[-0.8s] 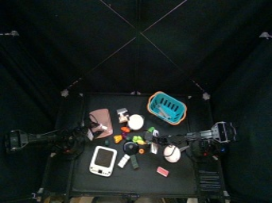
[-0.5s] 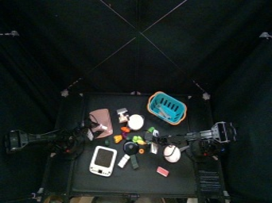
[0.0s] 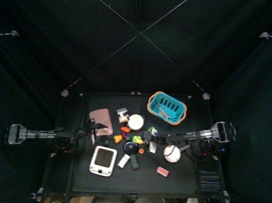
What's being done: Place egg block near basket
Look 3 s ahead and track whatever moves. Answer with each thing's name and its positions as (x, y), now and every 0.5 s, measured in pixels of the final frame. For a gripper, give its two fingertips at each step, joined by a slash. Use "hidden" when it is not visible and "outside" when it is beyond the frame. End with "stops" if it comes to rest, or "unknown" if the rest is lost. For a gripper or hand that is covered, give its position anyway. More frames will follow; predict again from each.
yellow egg block: (142, 142) (142, 142) (147, 139) (154, 135) (160, 133) stops
robot's left gripper: (108, 127)/(109, 136) (115, 130)/(116, 139) (120, 132)/(121, 141) stops
robot's right gripper: (142, 145)/(142, 140) (138, 144)/(139, 139) (144, 141)/(145, 136) (152, 138)/(155, 133) (160, 136)/(163, 132) stops

